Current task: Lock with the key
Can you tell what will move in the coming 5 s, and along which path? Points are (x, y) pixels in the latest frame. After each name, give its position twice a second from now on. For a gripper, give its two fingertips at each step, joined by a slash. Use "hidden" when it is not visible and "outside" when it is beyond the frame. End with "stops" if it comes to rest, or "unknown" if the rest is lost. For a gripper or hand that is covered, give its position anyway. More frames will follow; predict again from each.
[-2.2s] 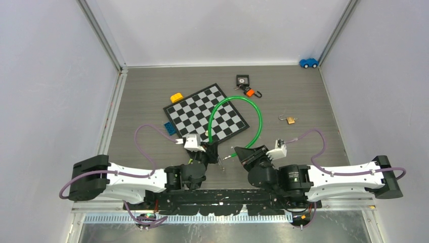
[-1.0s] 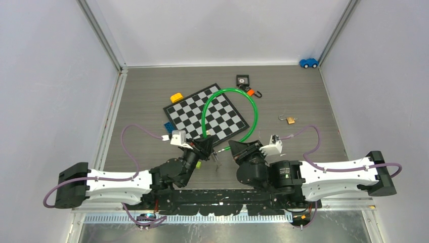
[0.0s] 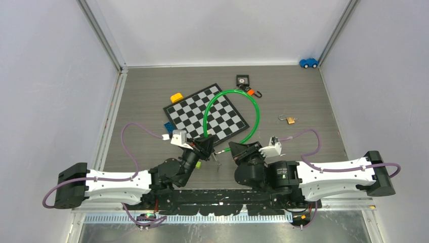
small silver keys: (217, 161) (215, 161) (214, 162) (216, 165) (222, 164) (226, 164) (226, 163) (225, 162) (223, 162) (222, 161) (220, 160)
robot's left gripper: (212, 134)/(214, 135) (212, 134)/(215, 135) (212, 134)/(214, 134) (212, 133)/(219, 135) (214, 134)/(224, 136) (217, 139)/(225, 141) (217, 139)/(225, 140) (215, 137)/(221, 138) (216, 136)/(218, 136) stops
robot's right gripper: (232, 143)/(233, 145) (229, 145)/(230, 146) (224, 147)/(225, 148) (224, 147)/(225, 148) (229, 146)/(230, 148) (236, 144)/(237, 145) (234, 143)/(235, 144) (231, 144)/(232, 144) (231, 143)/(232, 144) (228, 145)/(229, 146) (228, 146)/(230, 148)

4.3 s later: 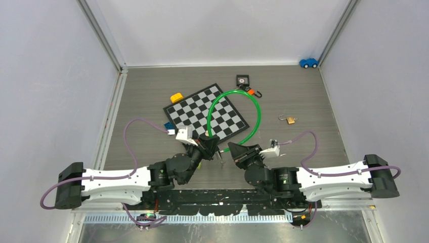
green cable lock: (233, 122) (234, 123) (236, 125) (237, 125) (233, 115) (227, 104) (224, 99) (216, 91) (221, 92) (224, 93) (225, 93)
small silver keys: (222, 161) (221, 160) (220, 159) (219, 161) (218, 154) (216, 145) (214, 141) (211, 137) (214, 138) (217, 140) (218, 141)
robot's left gripper: (216, 136)/(218, 136) (214, 136)/(216, 136) (216, 136)/(218, 136) (217, 136)/(219, 137) (214, 128)/(216, 129) (207, 117)/(209, 117) (206, 114)/(208, 115) (198, 108)/(200, 109) (202, 109)/(204, 110) (206, 109)/(208, 110) (206, 109)/(208, 110)
robot's right gripper: (230, 144)/(231, 145) (227, 145)/(229, 146) (229, 144)/(233, 150) (229, 149)/(235, 155) (224, 159)/(232, 158) (222, 163)/(227, 157) (230, 131)/(235, 129) (218, 130)/(217, 129) (224, 135)/(220, 131) (218, 138)/(213, 134) (214, 140)/(211, 138)

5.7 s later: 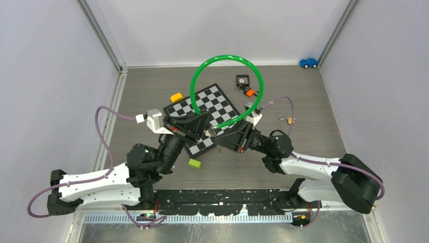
green cable lock: (226, 93) (229, 95) (231, 96) (231, 97) (233, 100) (238, 106) (242, 112) (244, 119) (245, 123) (244, 125) (240, 125)
small silver keys: (218, 142) (218, 141) (217, 140) (216, 139) (216, 141) (216, 145) (216, 149) (214, 154) (212, 157) (211, 158) (218, 157)
robot's left gripper: (207, 110)/(208, 110) (209, 111)/(211, 111) (210, 112)/(212, 112) (210, 111)/(211, 112) (212, 115)/(214, 115) (216, 119)/(217, 119) (216, 120)/(218, 121) (218, 124)/(219, 125) (218, 126)/(220, 127) (219, 128)/(221, 129) (213, 126)/(215, 127)
robot's right gripper: (214, 139)/(213, 138) (215, 140)/(215, 139) (216, 139)/(217, 138) (214, 139)/(216, 137) (213, 146)/(214, 144) (214, 151)/(215, 149) (213, 152)/(214, 151) (209, 158)/(210, 157) (206, 162)/(207, 161) (203, 165)/(205, 163) (214, 161)/(216, 160)

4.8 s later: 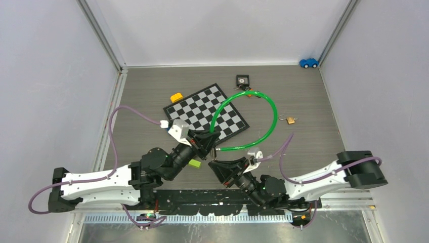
green cable lock: (243, 121) (233, 132) (223, 143) (221, 149) (234, 147) (237, 144) (238, 148) (239, 149) (238, 147) (240, 146) (252, 148)
small silver keys: (214, 157) (227, 156) (240, 155) (251, 157) (260, 164) (264, 170) (264, 170) (265, 165) (267, 158) (268, 152) (270, 152)
robot's left gripper: (216, 127)/(218, 128) (212, 128)/(213, 129) (218, 137)/(220, 138) (233, 145)/(235, 146) (244, 153)/(245, 153) (247, 164)/(251, 164) (243, 173)/(250, 172) (237, 172)/(248, 171) (227, 174)/(238, 173) (218, 169)/(229, 164) (211, 158)/(226, 165)
robot's right gripper: (210, 163)/(211, 162) (221, 160)/(222, 158) (235, 155)/(237, 153) (250, 157)/(252, 155) (259, 166)/(261, 164) (266, 173)/(268, 171) (263, 169)/(265, 168) (265, 163)/(267, 163) (268, 154)/(270, 153) (269, 148)/(270, 148) (269, 149)/(269, 149)

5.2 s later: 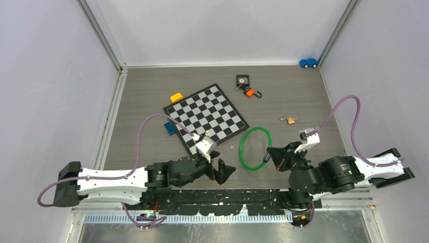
green cable lock: (256, 148) (253, 154) (253, 155) (253, 155) (253, 154) (252, 155) (251, 155) (239, 159) (226, 163) (214, 166) (221, 152)
small silver keys: (270, 152) (259, 153) (256, 154) (255, 154) (255, 153) (254, 152) (253, 150) (239, 144) (226, 138) (213, 132) (218, 117)
robot's left gripper: (220, 153)/(235, 167) (243, 156)/(255, 175) (248, 152)/(258, 169) (245, 157)/(253, 171) (246, 160)/(250, 168) (245, 161)/(249, 168) (247, 163)/(248, 165) (234, 163)/(235, 165) (218, 148)/(219, 150) (212, 158)/(213, 159) (217, 144)/(217, 144)
robot's right gripper: (269, 148)/(269, 148) (260, 151)/(260, 151) (255, 153)/(255, 153) (255, 152)/(255, 152) (255, 152)/(255, 152) (254, 152)/(254, 152) (254, 152)/(254, 152) (254, 151)/(264, 146) (241, 168)/(247, 153) (229, 171)/(234, 154) (229, 140)/(234, 129)

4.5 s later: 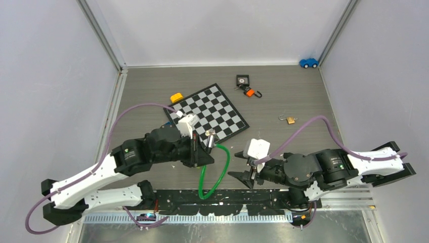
green cable lock: (214, 166) (221, 152) (221, 152) (220, 152) (222, 151) (226, 151) (227, 150) (227, 148) (223, 145) (218, 144) (218, 144)
small silver keys: (212, 132) (218, 116) (222, 120) (220, 126) (220, 127) (220, 123) (221, 122) (225, 125) (226, 126) (223, 130) (223, 130)
robot's left gripper: (211, 159)/(213, 159) (217, 143)/(218, 144) (216, 147)/(216, 148) (212, 151)/(212, 153) (214, 150)/(213, 152) (214, 148)/(214, 149) (217, 145)/(217, 147) (218, 146)/(218, 148) (218, 145)/(218, 147) (212, 145)/(213, 147) (212, 145)/(212, 147)
robot's right gripper: (229, 171)/(234, 154) (229, 140)/(234, 130) (234, 151)/(235, 138) (233, 152)/(233, 140) (230, 151)/(229, 140) (229, 148)/(229, 146) (227, 147)/(227, 145) (225, 148)/(226, 143) (232, 148)/(235, 136) (229, 121)/(233, 118) (227, 127)/(230, 126)

